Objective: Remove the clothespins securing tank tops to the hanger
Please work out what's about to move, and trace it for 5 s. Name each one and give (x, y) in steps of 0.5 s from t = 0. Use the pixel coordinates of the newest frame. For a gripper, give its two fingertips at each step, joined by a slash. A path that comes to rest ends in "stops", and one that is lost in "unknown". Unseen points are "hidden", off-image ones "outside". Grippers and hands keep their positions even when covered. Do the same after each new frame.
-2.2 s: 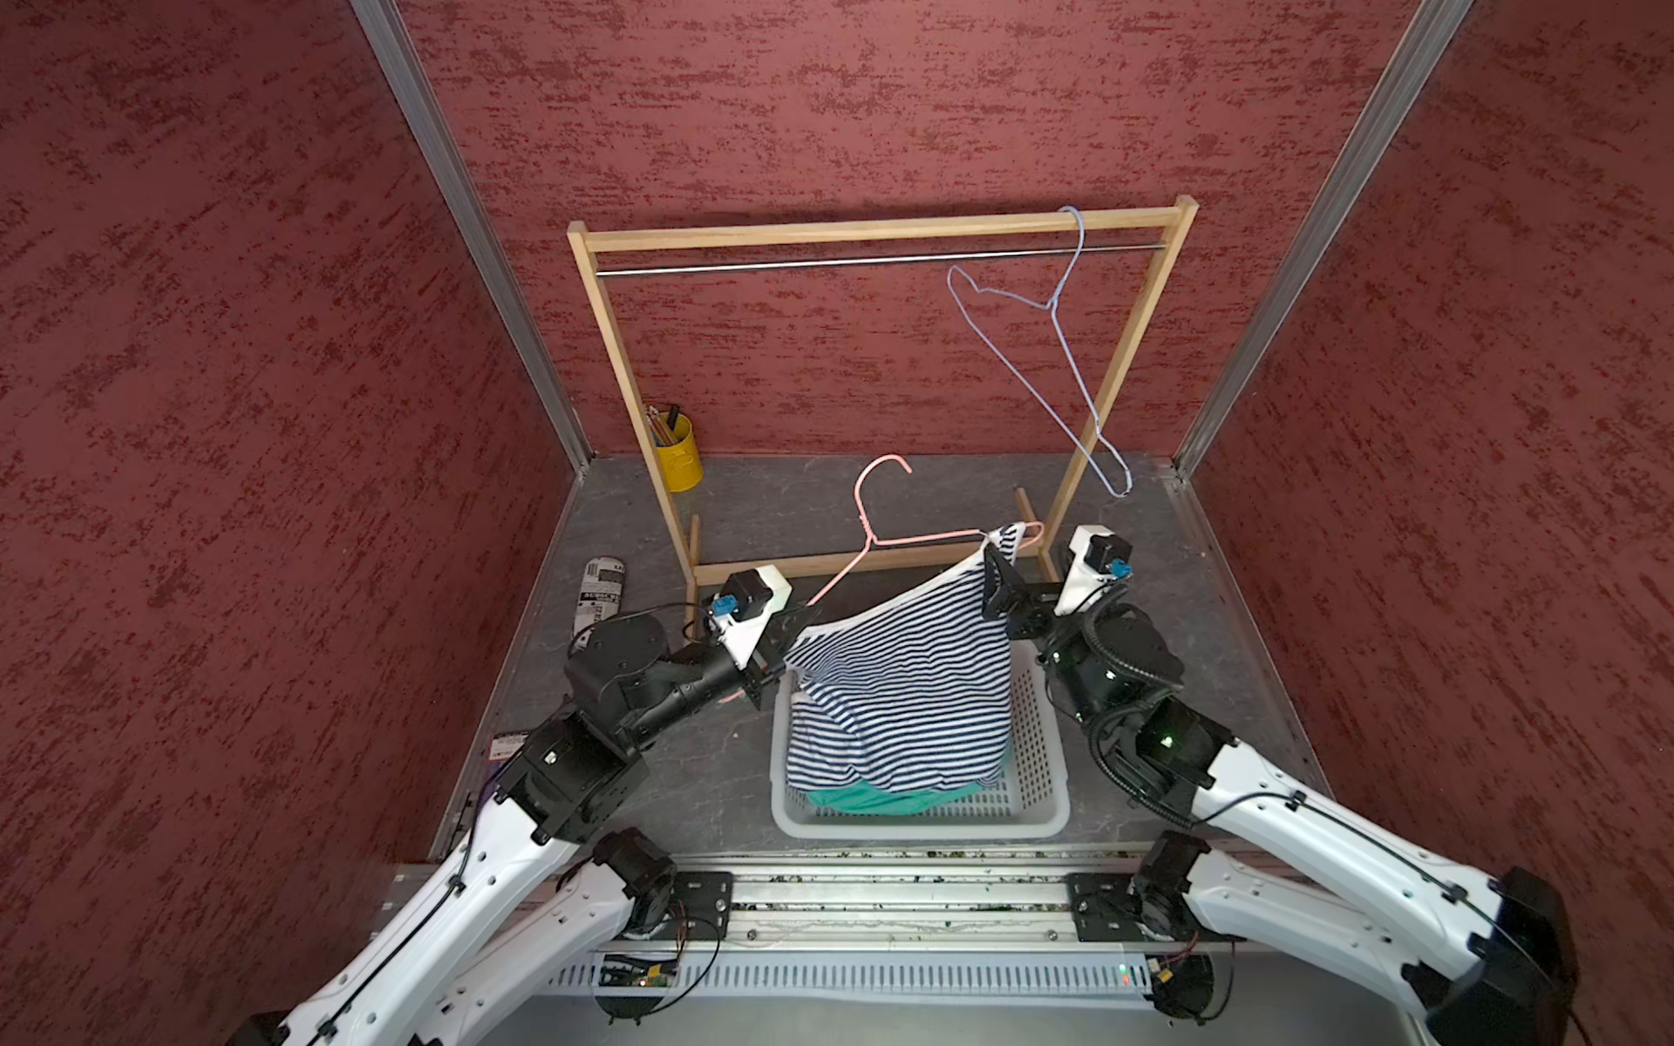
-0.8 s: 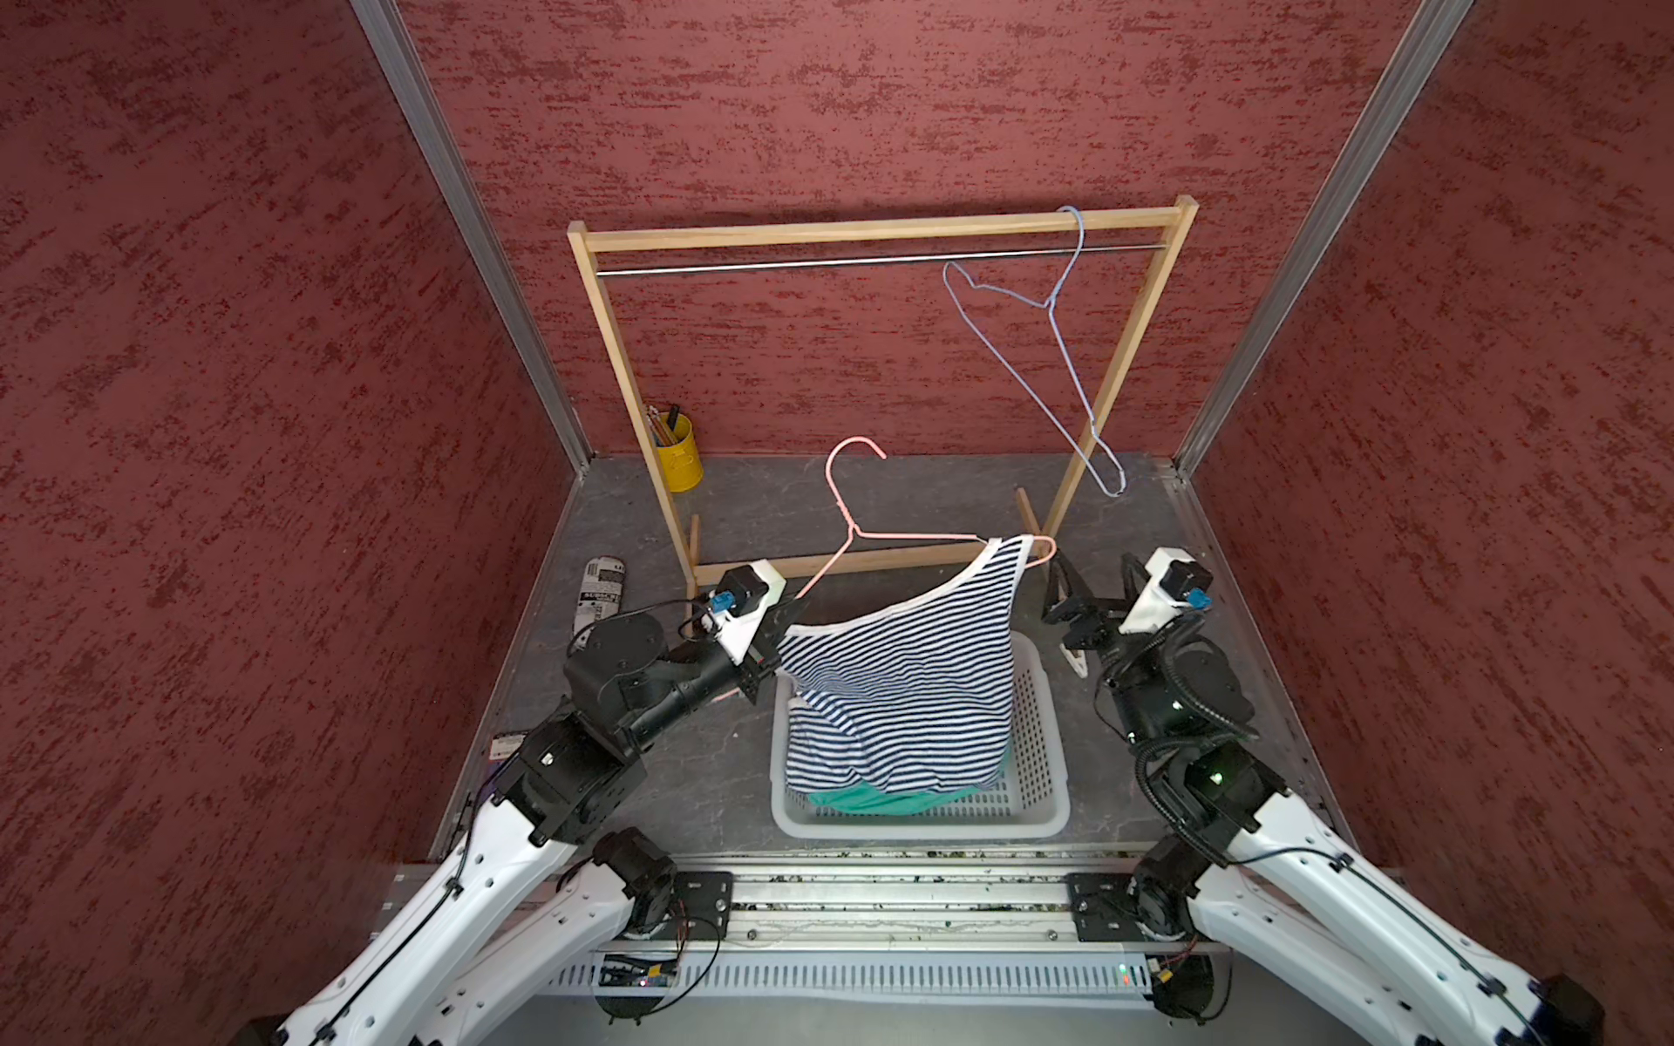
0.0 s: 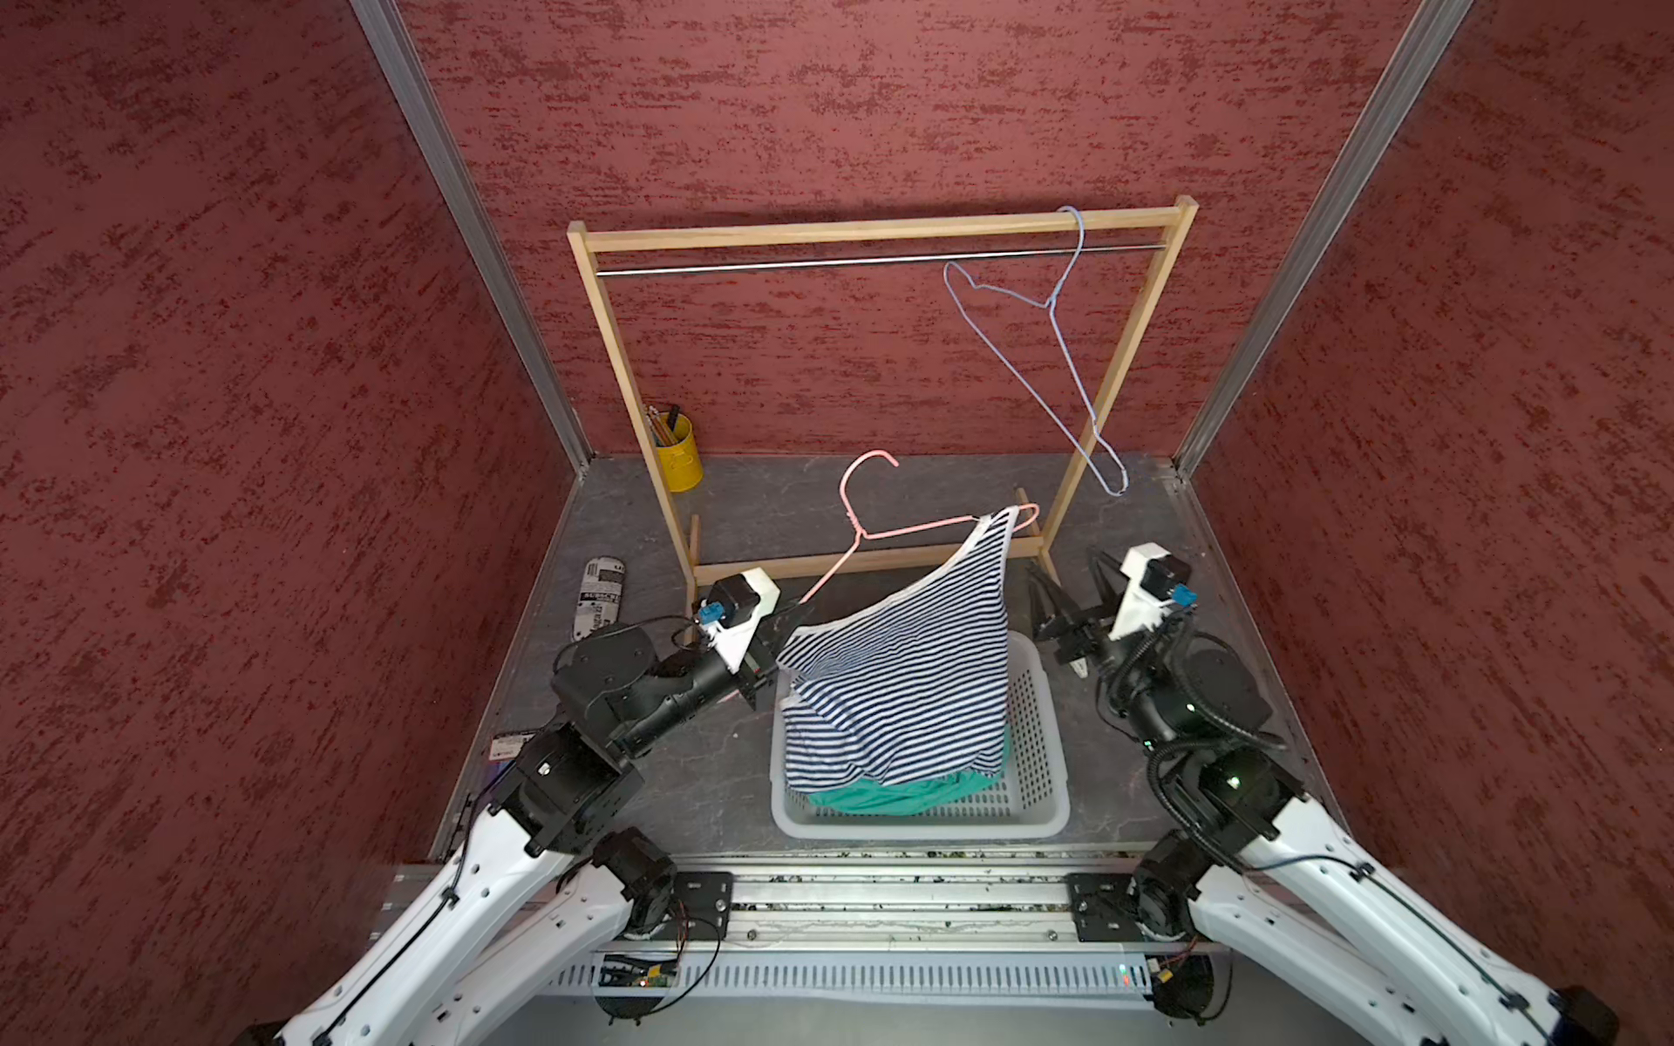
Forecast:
pink wire hanger: (882, 560) (893, 566) (905, 573) (903, 575) (909, 579) (911, 577) (912, 571) (916, 566) (930, 561) (944, 560) (950, 572)
navy and white striped tank top: (908, 680) (909, 684) (910, 688) (912, 686) (915, 685) (910, 692) (903, 701) (896, 710) (892, 717) stops
robot's left gripper: (813, 599)/(816, 602) (833, 605)/(836, 608) (840, 608)/(842, 611) (838, 615)/(841, 618) (839, 622)/(841, 625) (837, 628)/(839, 632) (823, 628)/(825, 631) (848, 597)/(850, 600) (863, 570)/(865, 573) (867, 595)/(868, 599) (887, 592)/(889, 596)
robot's right gripper: (1022, 567)/(1079, 551) (972, 575)/(1014, 550) (999, 544)/(1031, 534) (1022, 535)/(1032, 533) (1053, 536)/(1056, 536) (1074, 548)/(1076, 548) (1055, 562)/(1057, 562) (1010, 604)/(1011, 602) (999, 653)/(1014, 640) (1037, 630)/(1066, 595) (1050, 605)/(1085, 564)

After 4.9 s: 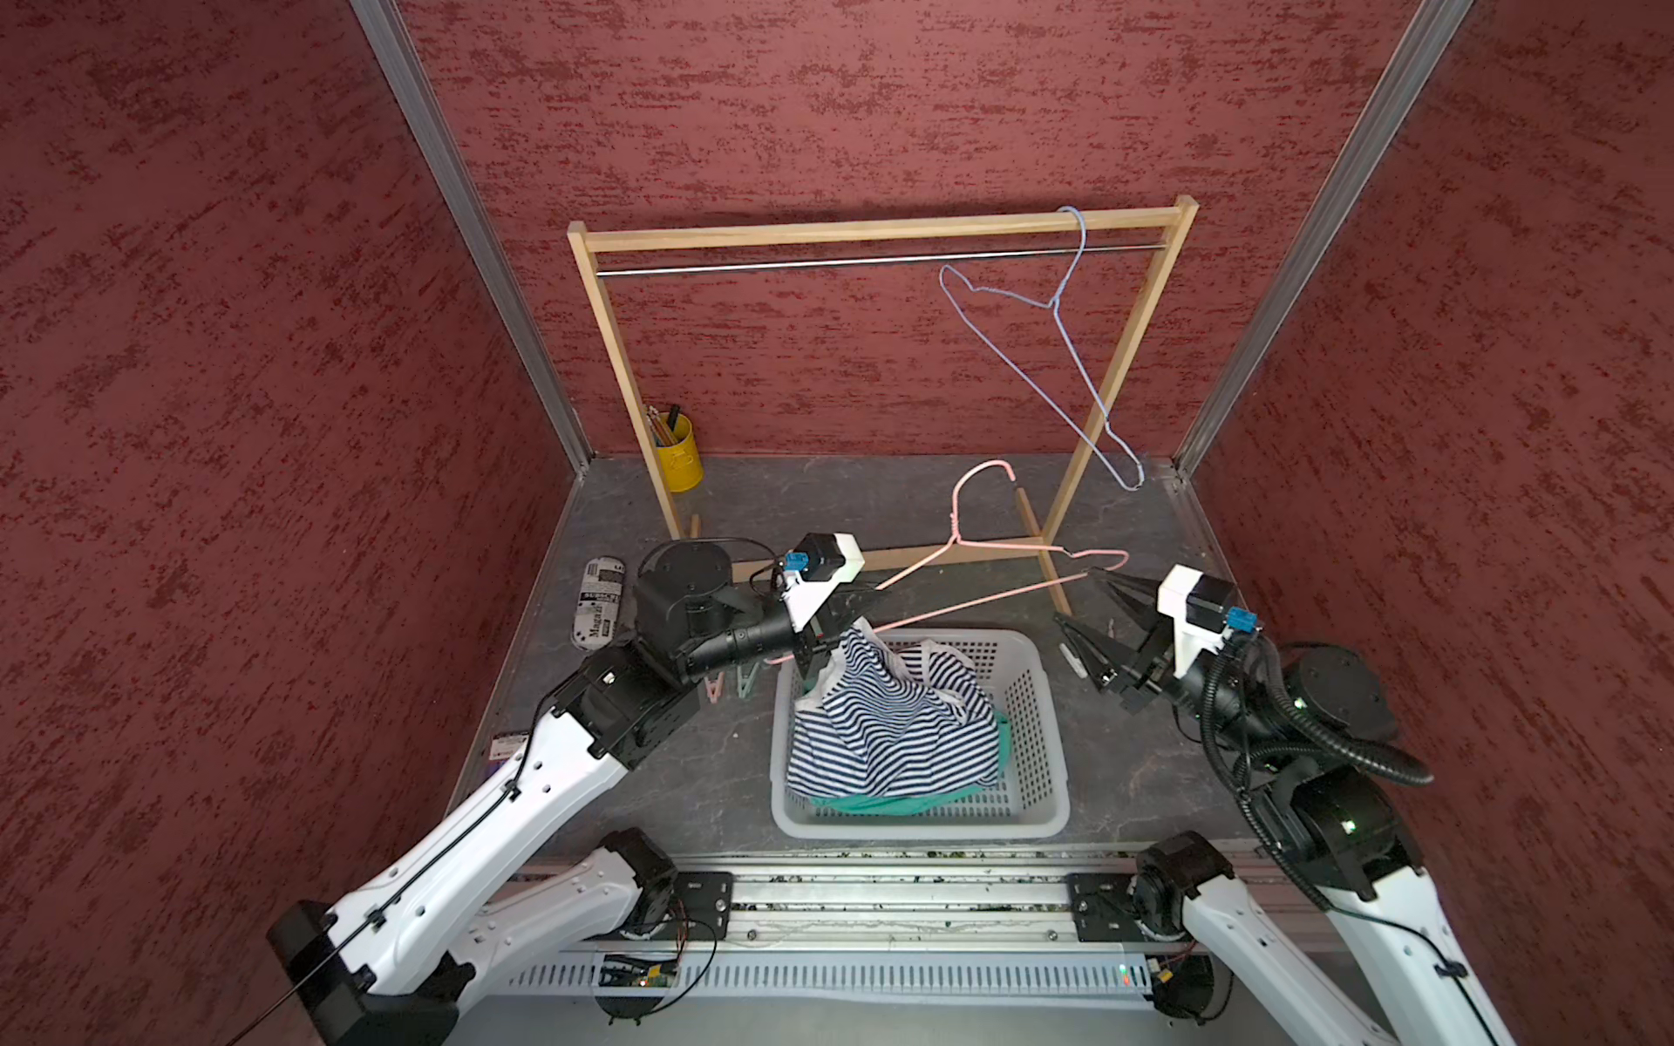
pink wire hanger: (952, 570) (944, 578) (955, 578) (960, 567) (973, 569) (987, 570) (1003, 566) (1007, 562) (1010, 560) (1025, 557) (1051, 539)
robot's left gripper: (887, 590)/(888, 594) (888, 599)/(890, 603) (899, 600)/(901, 604) (905, 594)/(907, 597) (894, 600)/(896, 603) (870, 597)/(871, 598) (813, 591)/(864, 653) (820, 618)/(864, 644) (842, 607)/(882, 629) (846, 606)/(848, 607) (846, 629)/(848, 630)
robot's right gripper: (1052, 614)/(1086, 572) (1005, 571)/(1037, 529) (964, 548)/(993, 508) (959, 525)/(964, 519) (958, 528)/(961, 524) (985, 525)/(989, 521) (1010, 522)/(1015, 519) (1019, 514)/(1024, 511) (1022, 511)/(1027, 509) (1037, 509)/(1042, 506) (1069, 492)/(1074, 490)

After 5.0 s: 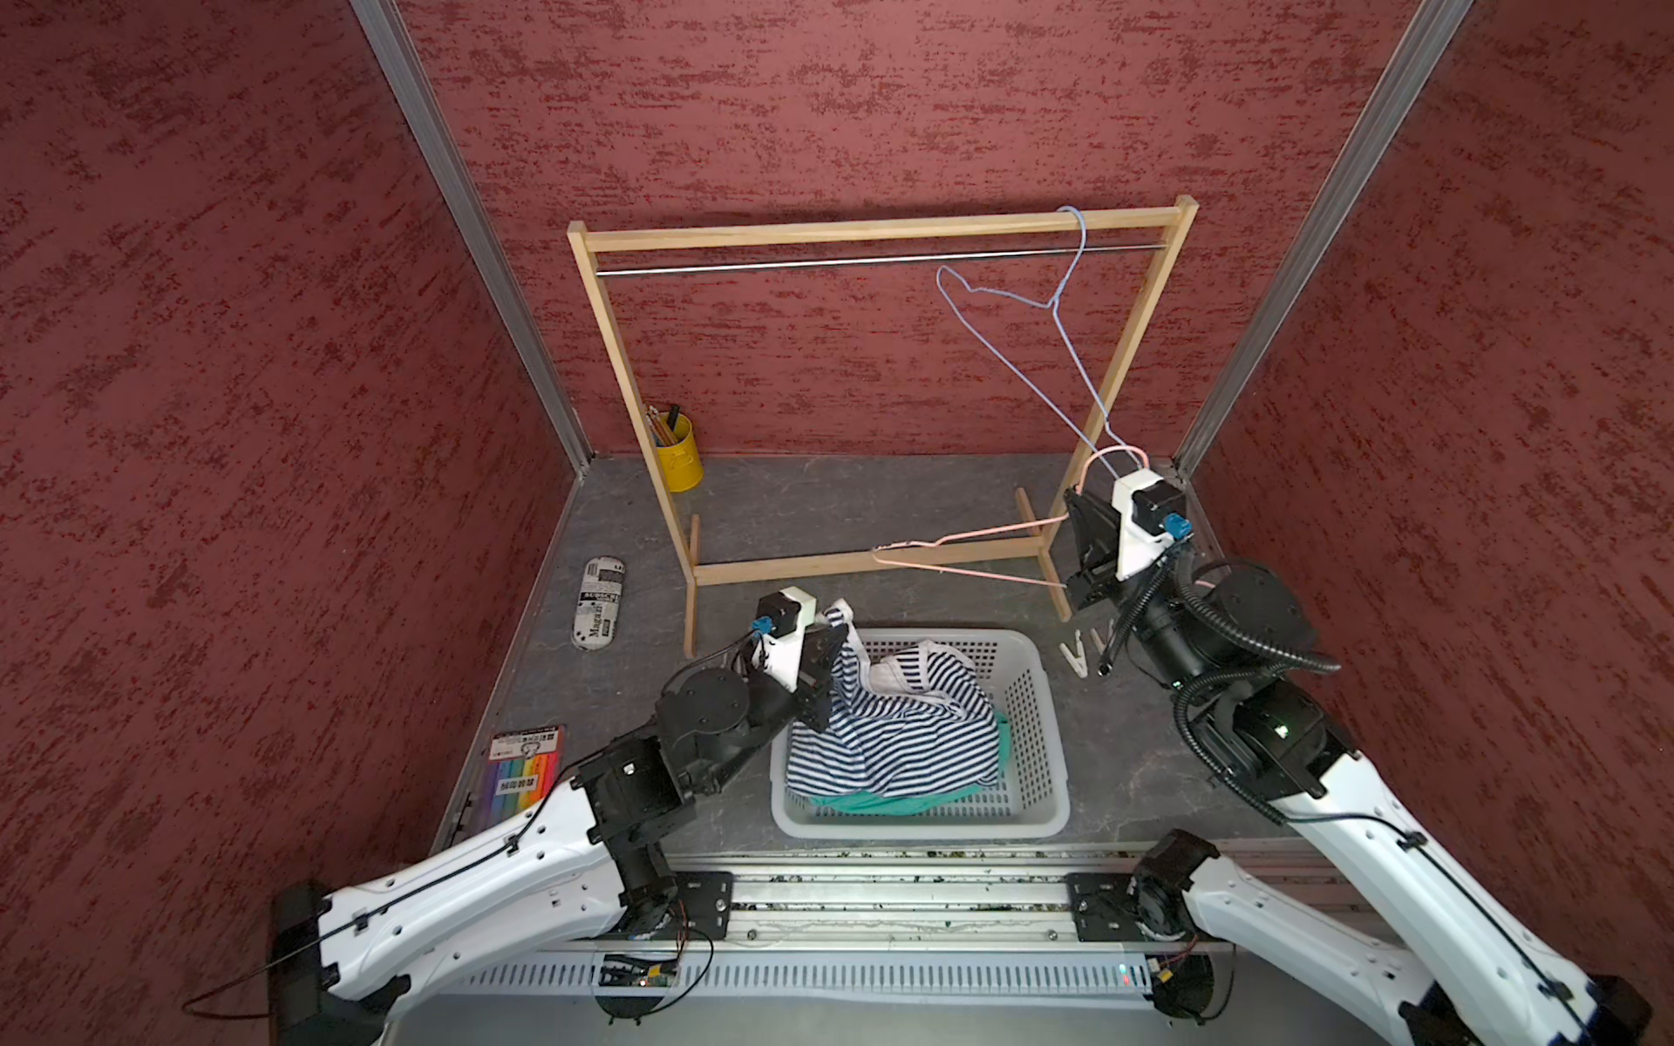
pink wire hanger: (1051, 539) (1046, 513) (1025, 502) (1022, 499) (1027, 504) (1026, 533) (1011, 567) (977, 563) (958, 558) (932, 550) (868, 514)
robot's left gripper: (846, 629)/(848, 630) (901, 677)/(937, 715) (870, 645)/(915, 721) (888, 689)/(920, 770) (894, 653)/(924, 741) (906, 623)/(933, 717) (832, 556)/(886, 636) (877, 576)/(929, 648) (912, 575)/(934, 598) (907, 581)/(909, 583) (823, 560)/(825, 561)
robot's right gripper: (1069, 492)/(1074, 490) (1067, 464)/(1072, 462) (1026, 457)/(1030, 454) (1028, 452)/(1032, 449) (1035, 463)/(1038, 460) (1026, 490)/(1029, 487) (1024, 521)/(1026, 517) (990, 521)/(992, 517) (973, 505)/(974, 500) (975, 537)/(1001, 478) (987, 536)/(1031, 468)

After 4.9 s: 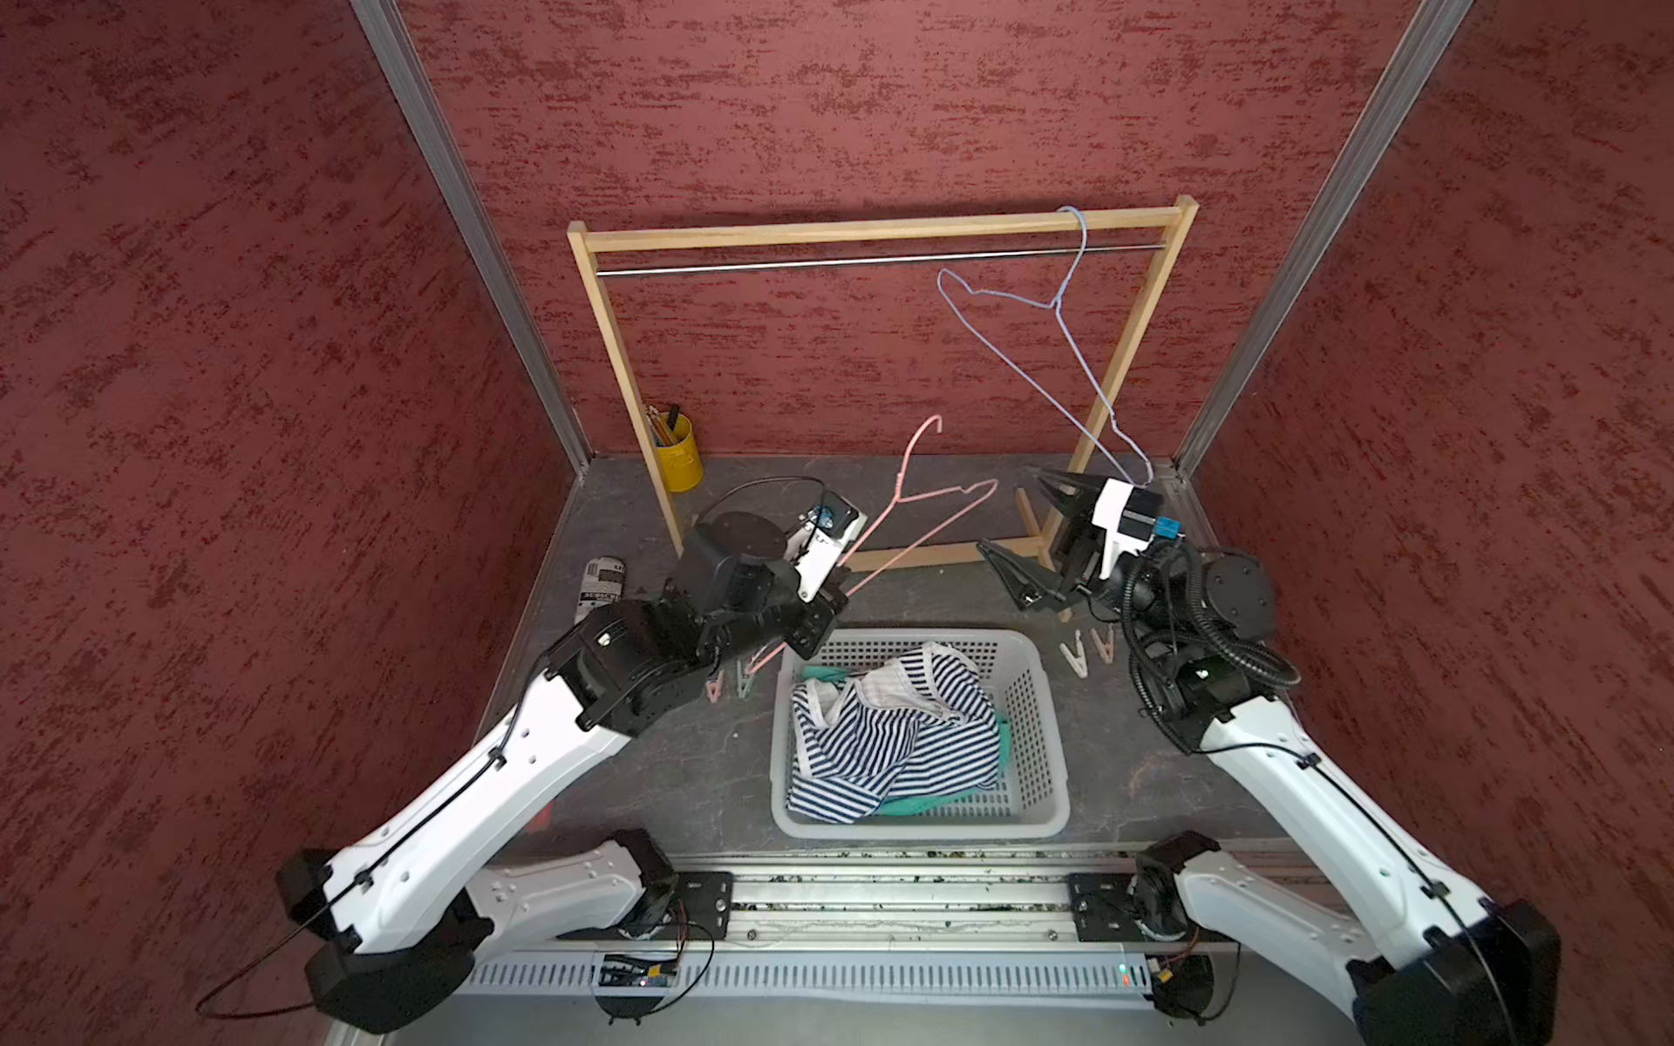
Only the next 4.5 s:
pink wire hanger: (882, 533) (816, 437) (756, 329) (761, 345) (775, 365) (779, 362) (779, 365) stops
robot's left gripper: (844, 570)/(846, 573) (798, 477)/(801, 478) (741, 381)/(745, 381) (748, 379)/(752, 379) (748, 432)/(779, 435) (713, 500)/(790, 514) (685, 554)/(762, 565) (620, 594)/(692, 580) (627, 607)/(692, 594) (648, 580)/(711, 574)
robot's right gripper: (983, 538)/(1025, 468) (992, 537)/(1040, 479) (993, 541)/(1044, 490) (990, 544)/(1041, 497) (987, 553)/(1039, 510) (993, 542)/(1048, 508) (1070, 532)/(1130, 535) (1102, 570)/(1166, 587) (1102, 606)/(1168, 621) (1096, 577)/(1163, 587)

